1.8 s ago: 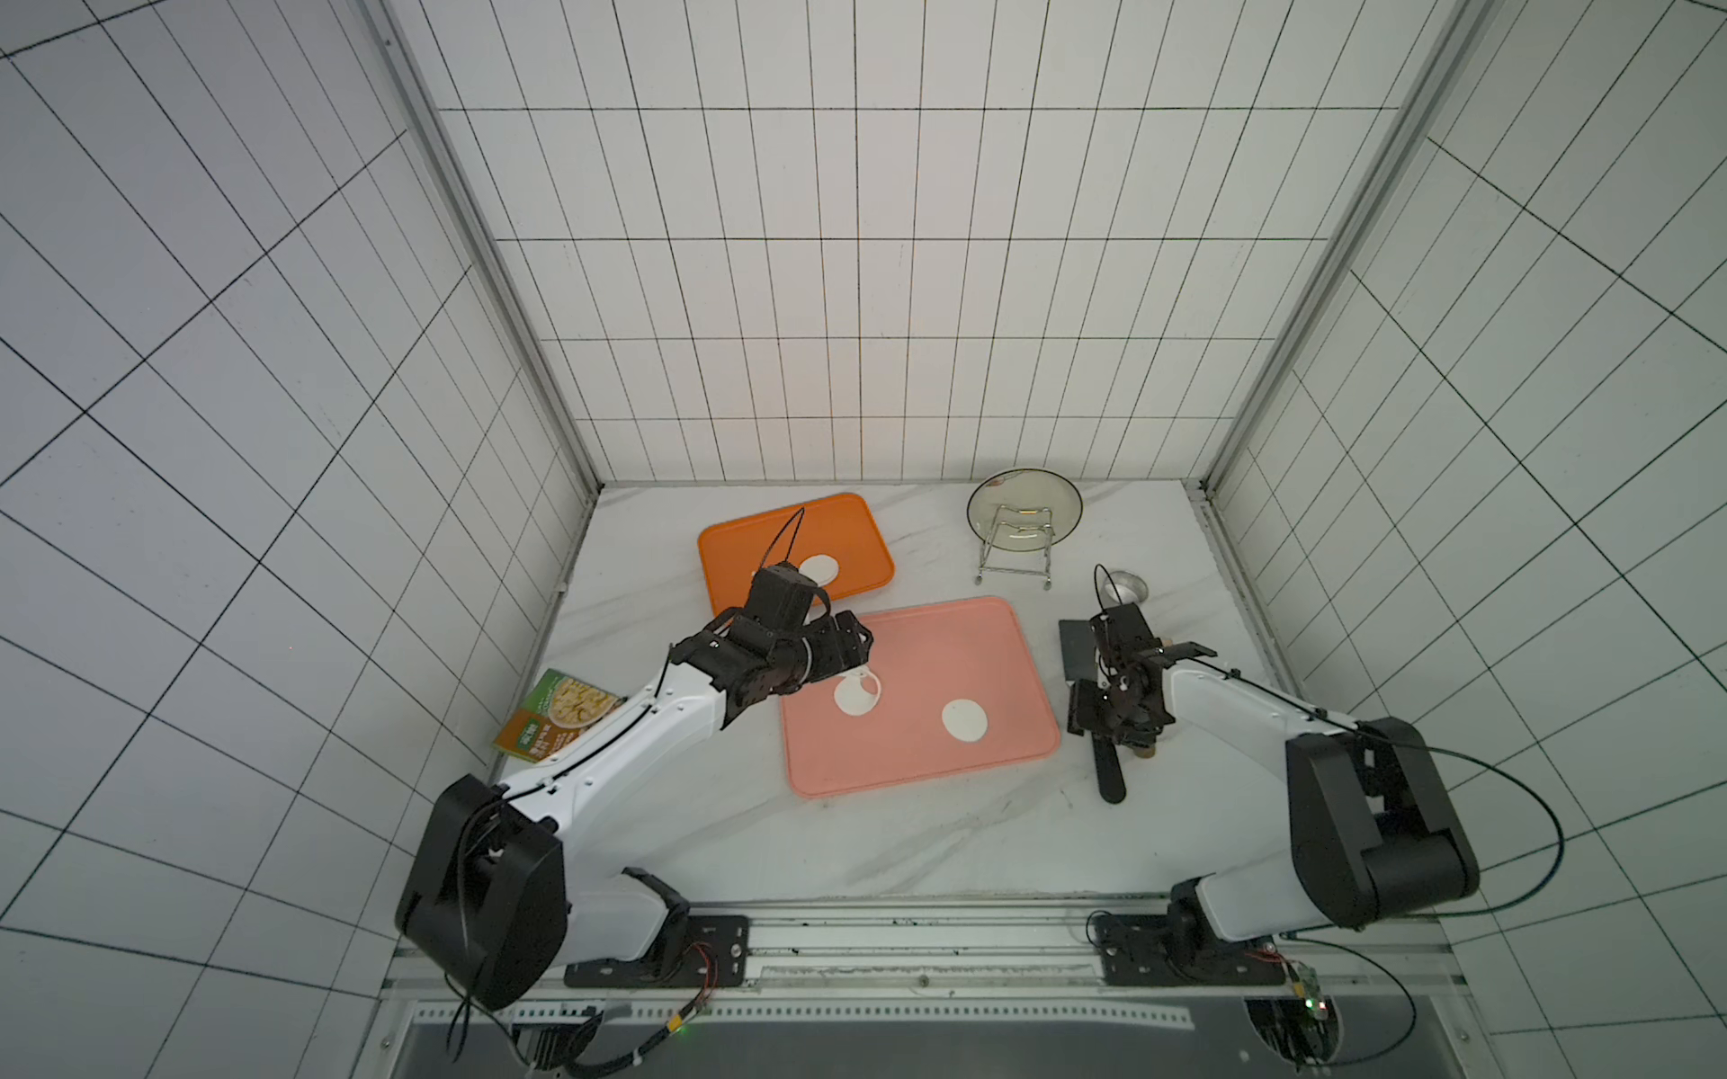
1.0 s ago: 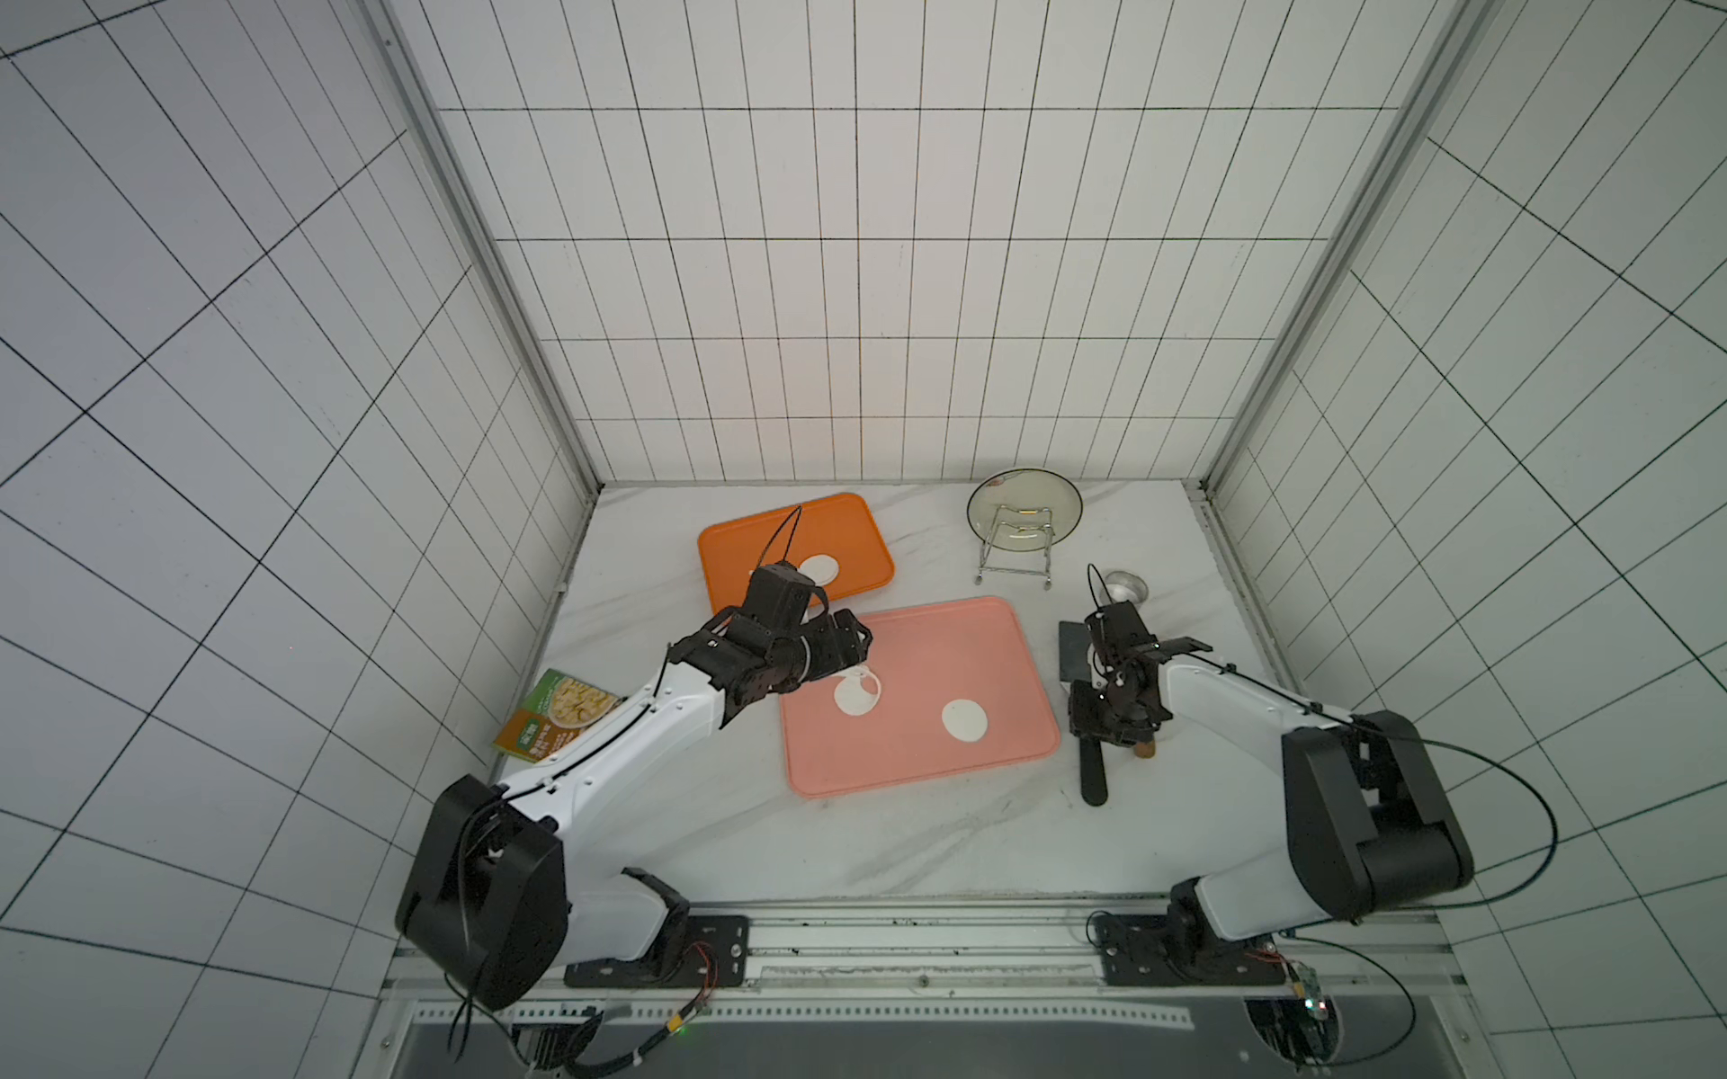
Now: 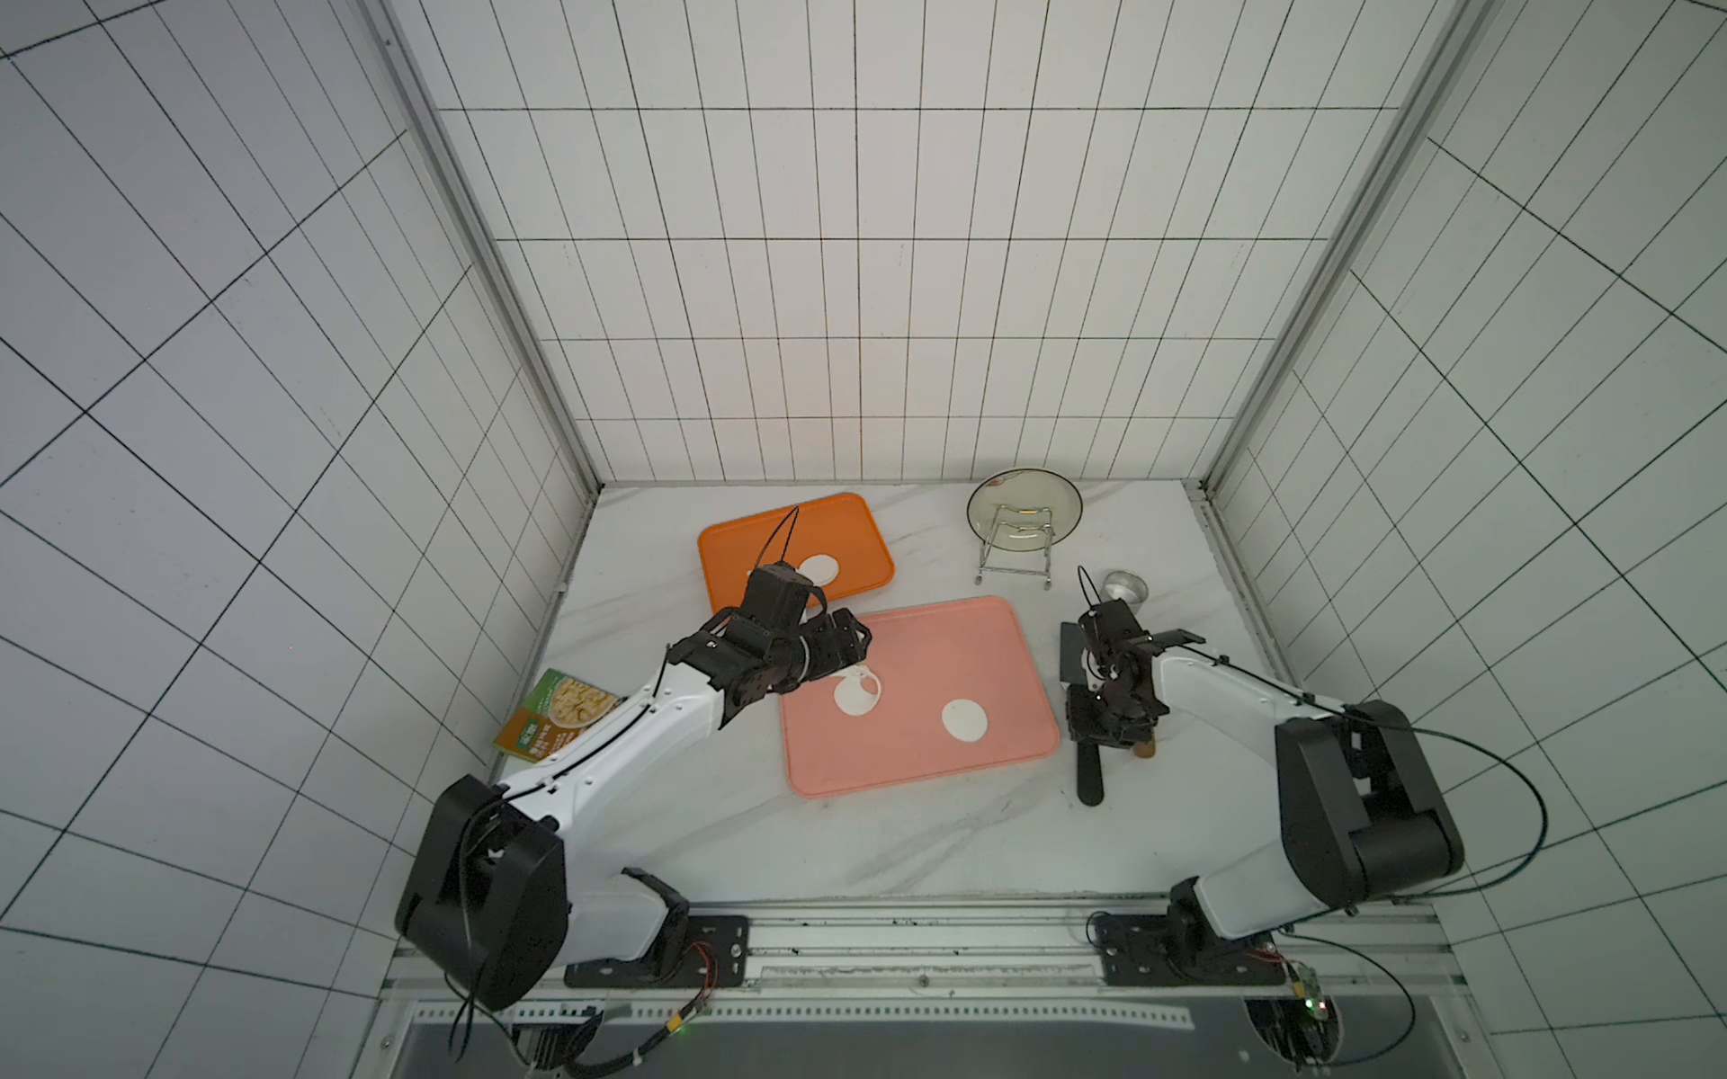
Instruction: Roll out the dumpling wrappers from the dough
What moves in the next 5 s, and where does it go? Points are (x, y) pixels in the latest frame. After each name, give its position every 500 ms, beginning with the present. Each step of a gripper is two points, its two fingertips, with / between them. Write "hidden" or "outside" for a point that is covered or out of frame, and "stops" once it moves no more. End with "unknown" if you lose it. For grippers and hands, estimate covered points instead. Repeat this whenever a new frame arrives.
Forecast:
metal spatula with black handle: (1085, 701) (1079, 666) (1034, 657) (988, 661) (980, 661) (966, 647) (982, 654) (1010, 691) (1023, 730) (1030, 756) (1035, 766)
robot's left gripper: (816, 658)/(866, 636) (822, 652)/(868, 631) (896, 608)/(941, 595) (930, 621)/(958, 615) (955, 620)/(956, 619) (931, 609)/(932, 608) (929, 608)/(938, 604) (835, 638)/(865, 624) (766, 737)/(795, 722) (779, 746)/(791, 740) (789, 745)/(790, 744)
robot's right gripper: (1073, 736)/(1091, 739) (1076, 703)/(1094, 706) (1024, 701)/(1040, 697) (991, 706)/(1006, 698) (987, 710)/(1002, 702) (979, 718)/(1008, 703) (981, 713)/(998, 706) (1022, 745)/(1042, 738) (1043, 787)/(1064, 781) (1055, 832)/(1076, 824) (1062, 840)/(1084, 830)

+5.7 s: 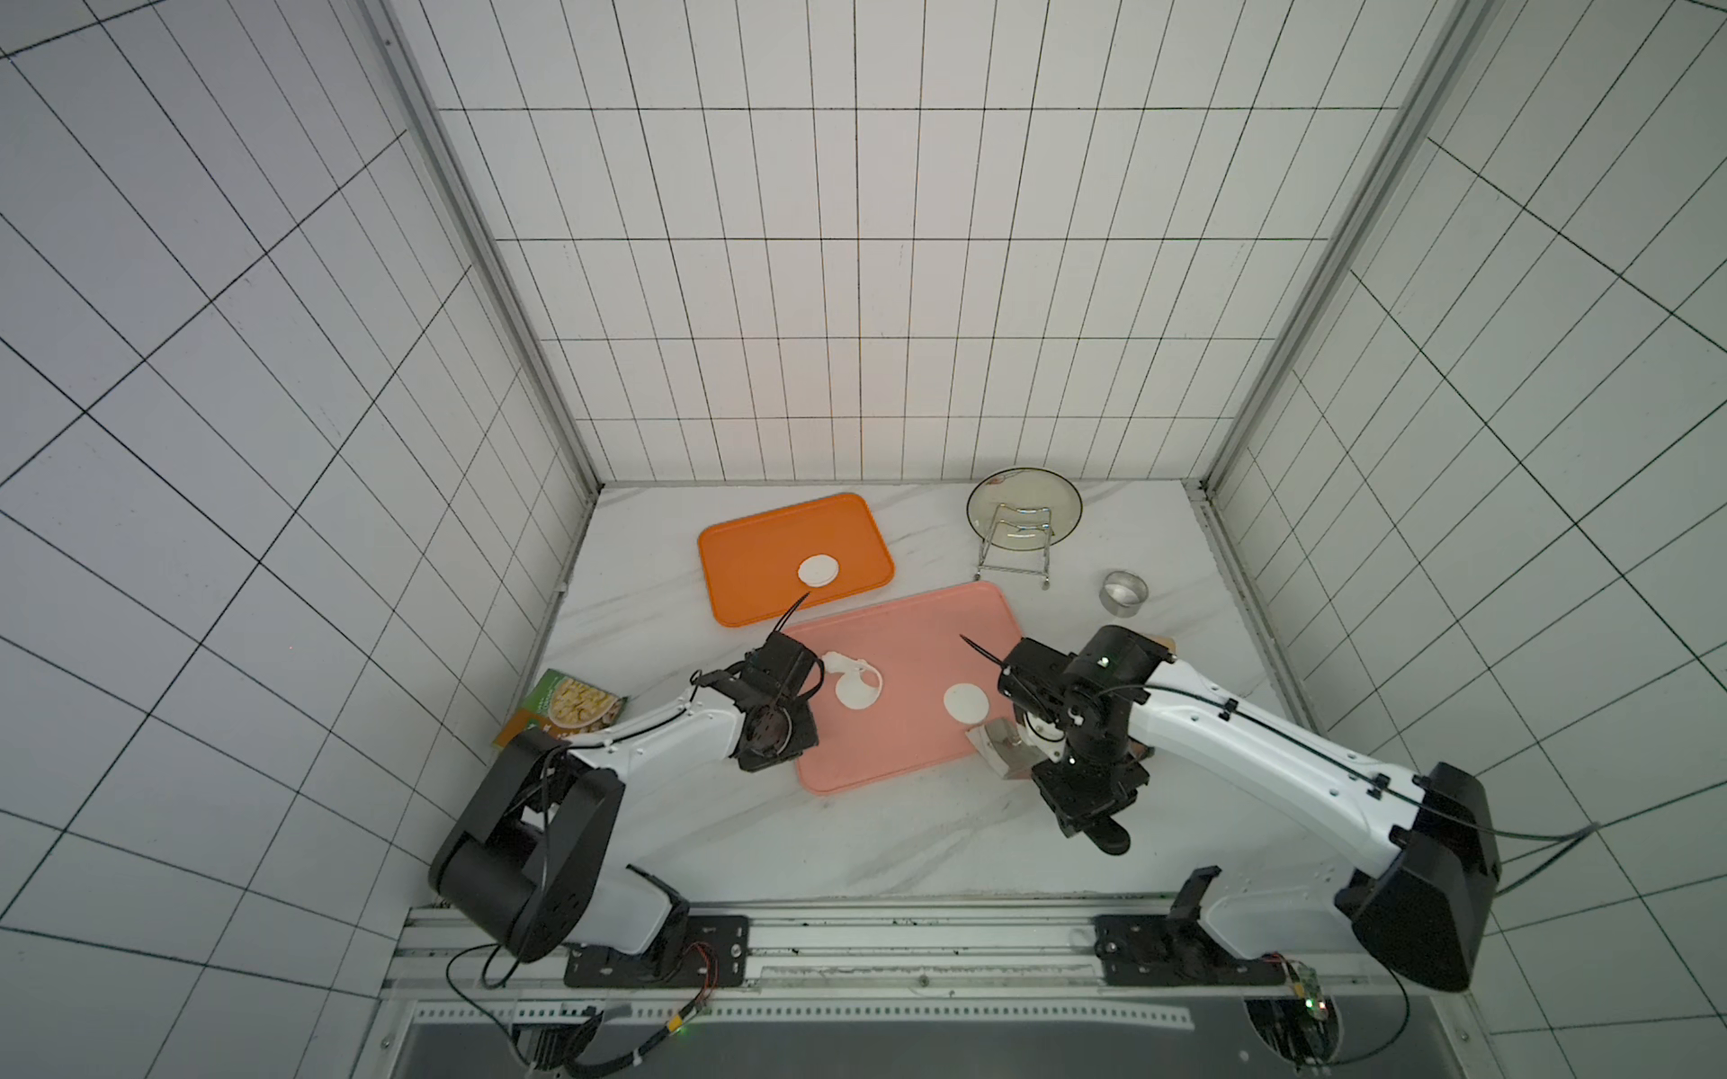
metal spatula with black handle: (1042, 780) (1035, 778) (1024, 770) (1006, 744) (988, 712) (977, 685) (971, 674) (985, 682) (985, 712) (980, 699) (1015, 685)
round white dumpling wrapper: (966, 704) (966, 704) (961, 693) (949, 665) (934, 632) (928, 610) stops
robot's right gripper: (1070, 834)/(1091, 822) (1057, 832)/(1077, 820) (1056, 834)/(1077, 822) (1032, 808)/(1052, 797) (1008, 762)/(1026, 753) (999, 737)/(1017, 729) (987, 722)/(1005, 715) (998, 735)/(1018, 729) (1002, 767)/(1022, 760) (998, 756)/(1017, 749) (1031, 736)/(1051, 730)

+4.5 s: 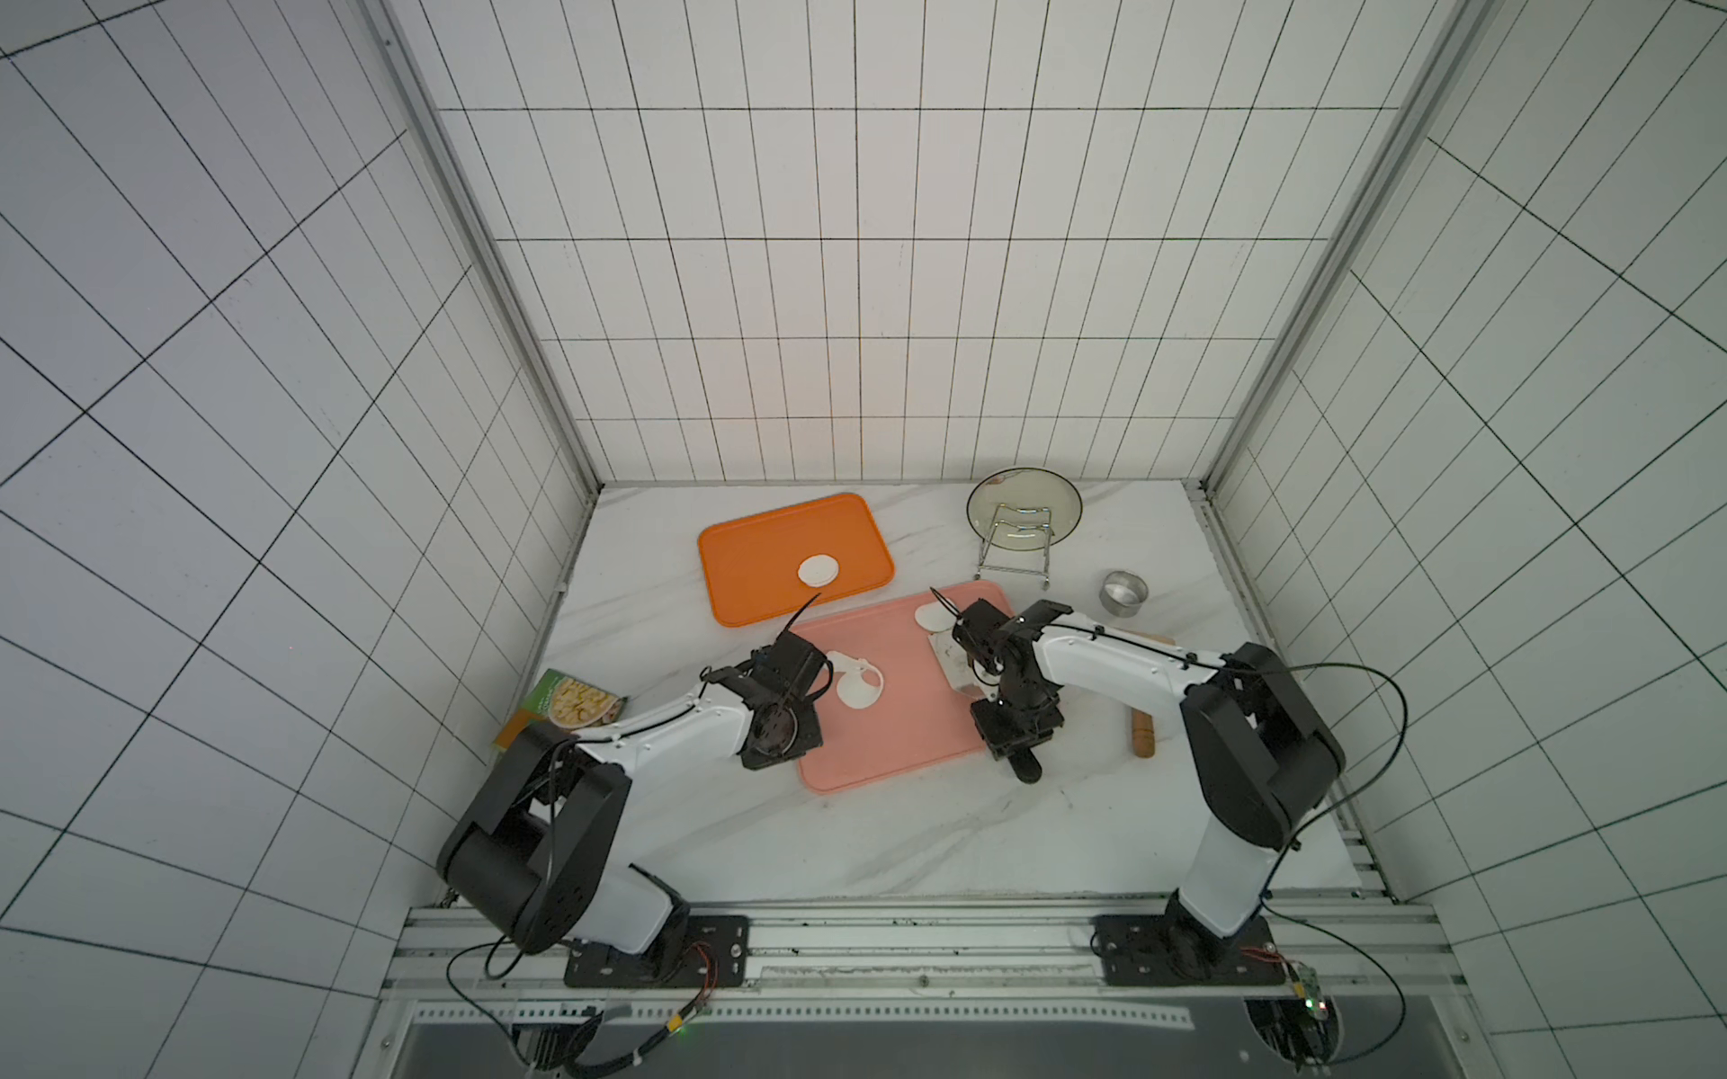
metal spatula with black handle: (980, 699) (1015, 685) (998, 666) (967, 675) (951, 683) (944, 685) (929, 684) (919, 681) (937, 685) (924, 641) (898, 597)
round white dumpling wrapper: (936, 615) (936, 615) (936, 615) (911, 619) (896, 623) (886, 626) (873, 624) (863, 620) (881, 623) (866, 582) (840, 544)
robot's left gripper: (795, 744)/(796, 744) (795, 744)/(796, 744) (796, 745)/(797, 744) (796, 745)/(797, 744) (796, 745)/(797, 745) (795, 744)/(796, 743) (793, 742)/(795, 742) (792, 744)/(794, 743) (790, 747)/(792, 746) (773, 760)/(800, 752) (735, 745)/(778, 721)
robot's right gripper: (998, 756)/(1017, 749) (1031, 736)/(1051, 730) (1011, 713)/(1029, 705) (974, 724)/(992, 716) (960, 723)/(977, 714) (957, 735)/(974, 725) (941, 733)/(957, 725) (926, 731)/(943, 724) (950, 730)/(967, 721) (941, 673)/(958, 663) (913, 627)/(929, 616)

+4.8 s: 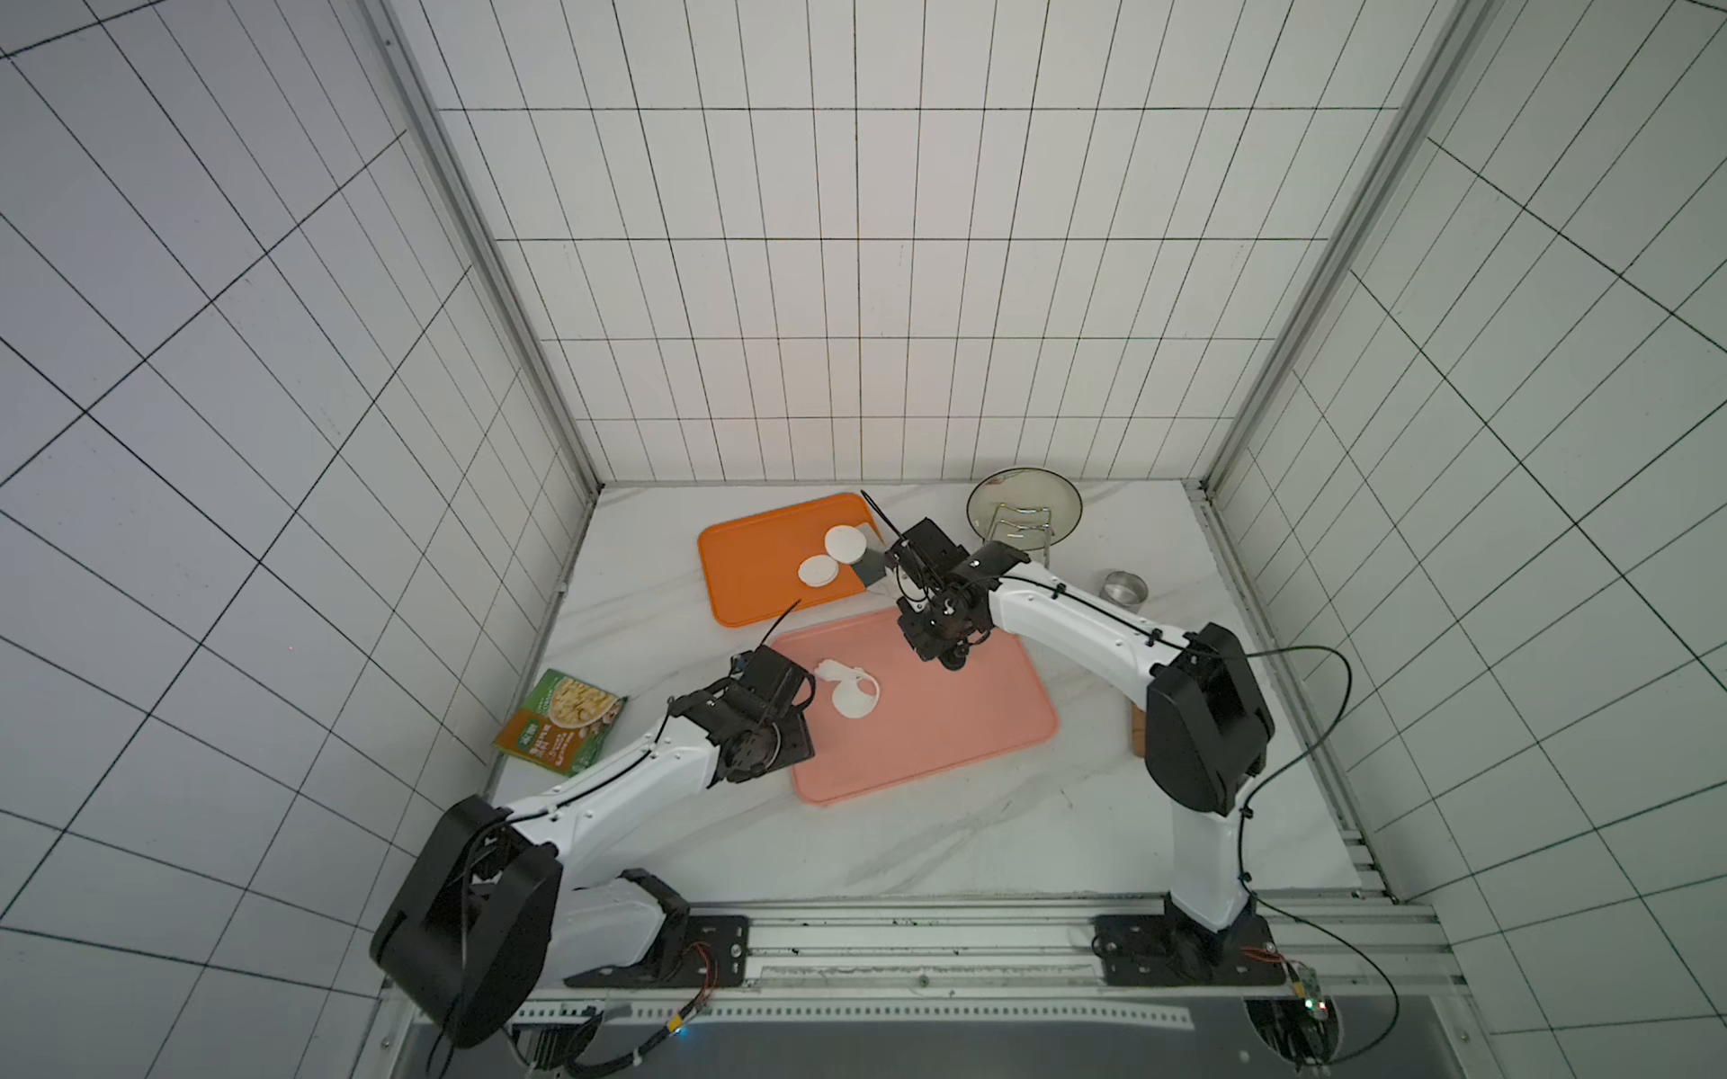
metal spatula with black handle: (904, 599) (889, 594) (875, 589) (868, 593) (872, 590) (875, 585) (911, 584) (991, 594) (1071, 659) (1083, 680) (1079, 686)
round white dumpling wrapper: (845, 542) (832, 546) (820, 550) (813, 560) stops
robot's left gripper: (761, 754)/(802, 739) (715, 741)/(756, 711) (712, 749)/(752, 718) (712, 753)/(752, 722) (712, 754)/(751, 723) (712, 753)/(751, 723) (712, 755)/(751, 725) (738, 728)/(779, 704) (786, 722)/(831, 706) stops
robot's right gripper: (919, 639)/(936, 628) (908, 620)/(924, 608) (900, 622)/(914, 609) (896, 626)/(909, 612) (911, 617)/(921, 602) (921, 606)/(931, 590) (950, 588)/(961, 573) (1006, 630)/(1025, 618) (1085, 719)/(1108, 716) (1076, 736)/(1097, 738) (1068, 731)/(1089, 735)

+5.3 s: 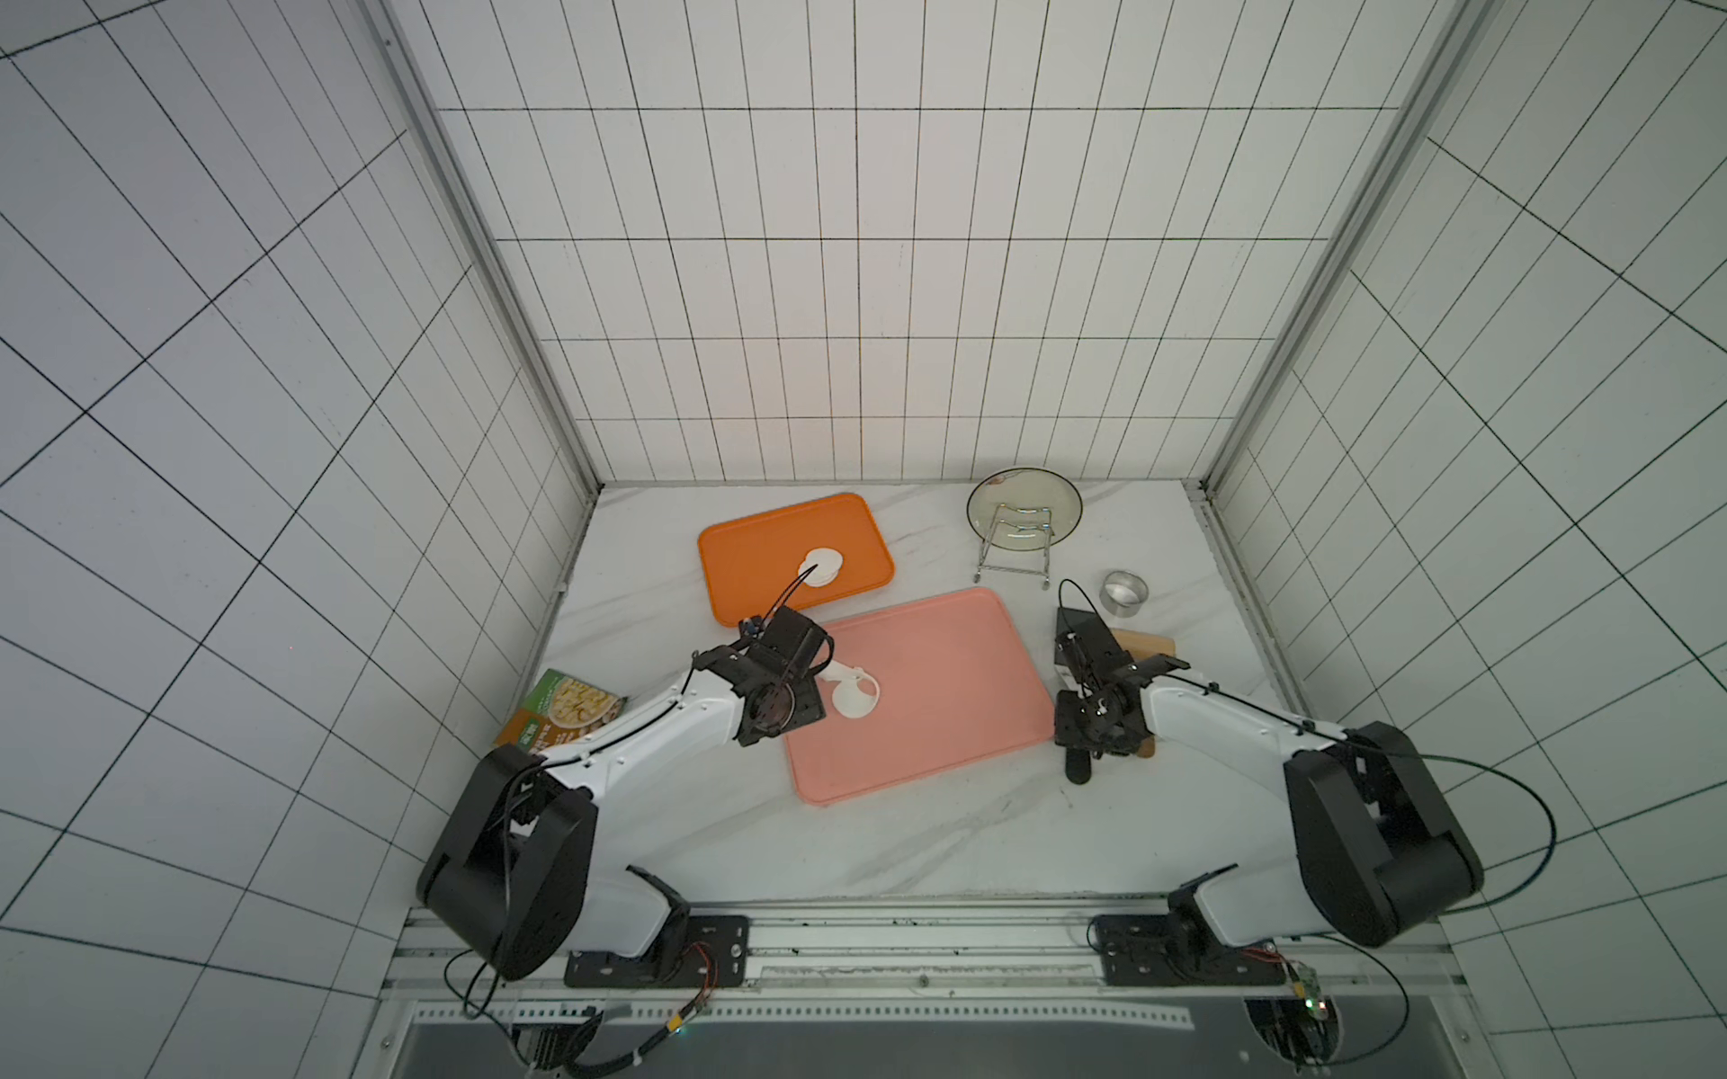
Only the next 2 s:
robot's left gripper: (763, 720)/(808, 703) (719, 666)/(783, 638) (607, 606)/(670, 570) (604, 622)/(667, 592) (630, 634)/(691, 611)
robot's right gripper: (1064, 731)/(1097, 737) (1057, 628)/(1126, 640) (1142, 570)/(1210, 597) (1172, 617)/(1243, 643) (1165, 626)/(1231, 651)

